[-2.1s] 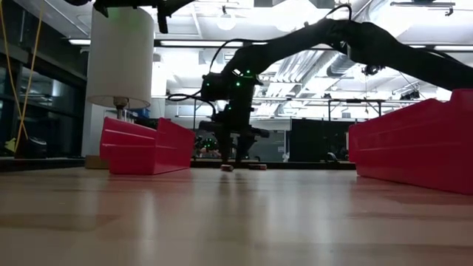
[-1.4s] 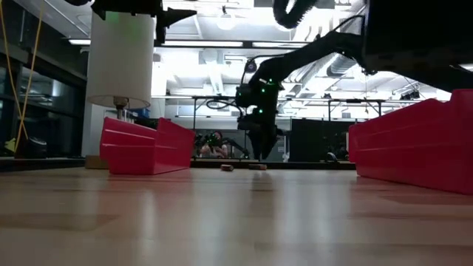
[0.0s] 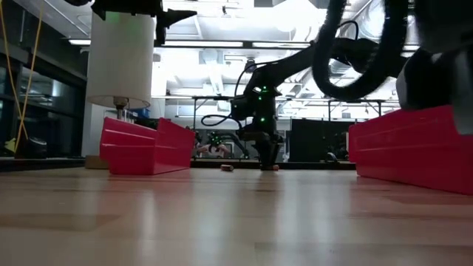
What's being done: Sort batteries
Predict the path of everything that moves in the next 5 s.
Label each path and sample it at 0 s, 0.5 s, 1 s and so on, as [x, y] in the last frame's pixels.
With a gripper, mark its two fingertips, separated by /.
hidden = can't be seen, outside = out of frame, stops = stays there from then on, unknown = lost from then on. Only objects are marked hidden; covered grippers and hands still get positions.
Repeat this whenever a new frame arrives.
copper and black battery: [270, 168] [274, 156] [274, 105] [337, 92] [384, 107] hidden hidden hidden hidden hidden hidden
robot's left gripper: [198, 12]/[198, 0] [198, 12]/[198, 0] [198, 12]/[198, 0] [198, 12]/[198, 0] [198, 12]/[198, 0] [198, 12]/[198, 1] [198, 12]/[198, 0] [198, 11]/outside [201, 35]/[203, 25] [226, 115]/[230, 111] [235, 144]/[234, 146]
robot's right gripper: [269, 170]/[272, 169] [277, 165]/[277, 165] [264, 99]/[265, 99] [338, 91]/[339, 92] [379, 113]/[390, 116] [263, 104]/[279, 114] [219, 156]/[235, 157] [226, 162]/[240, 162] [273, 98]/[279, 97] [317, 40]/[321, 40] [308, 43]/[318, 44]

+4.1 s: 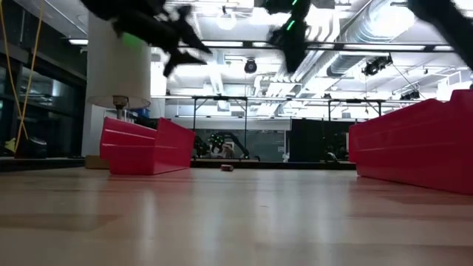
copper and black battery: [227, 168] [227, 168] [227, 168] [208, 168] [184, 168] [181, 168] [180, 168] [183, 168] [186, 168] [196, 168] [257, 137]
red plastic bin: [147, 146] [147, 146] [147, 146] [147, 146] [147, 146] [143, 146] [141, 146] [136, 145] [130, 143] [130, 143] [135, 146]
robot's left gripper: [206, 55]/[209, 45] [226, 122]/[230, 119] [234, 150]/[232, 152] [228, 167]/[225, 168] [221, 166]/[221, 166] [194, 149]/[195, 149] [186, 162]/[186, 163] [179, 162]/[189, 164] [186, 165]/[198, 167] [191, 174]/[196, 175] [246, 152]/[248, 151]
robot's right gripper: [286, 80]/[290, 80] [316, 40]/[322, 40] [307, 43]/[317, 44] [302, 45]/[310, 47] [299, 43]/[308, 46] [296, 41]/[304, 44] [292, 39]/[300, 42] [291, 40]/[300, 43] [291, 40]/[300, 43] [292, 40]/[300, 44] [302, 26]/[310, 30]

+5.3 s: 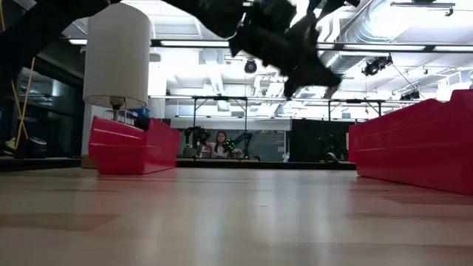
robot's left gripper: [329, 92]/[330, 90] [391, 64]/[392, 62] [347, 68]/[354, 49] [212, 9]/outside [145, 30]/[145, 29] [141, 39]/[141, 39] [141, 40]/[141, 40] [130, 34]/[130, 34] [128, 48]/[127, 48] [128, 70]/[128, 70] [125, 67]/[125, 67]
robot's right gripper: [307, 17]/[316, 22] [306, 15]/[315, 21] [307, 16]/[315, 21] [326, 10]/[329, 14] [337, 17]/[337, 17] [380, 23]/[380, 23] [378, 3]/[378, 3] [363, 64]/[363, 64] [374, 94]/[374, 94] [381, 106]/[381, 106] [381, 106]/[381, 106]

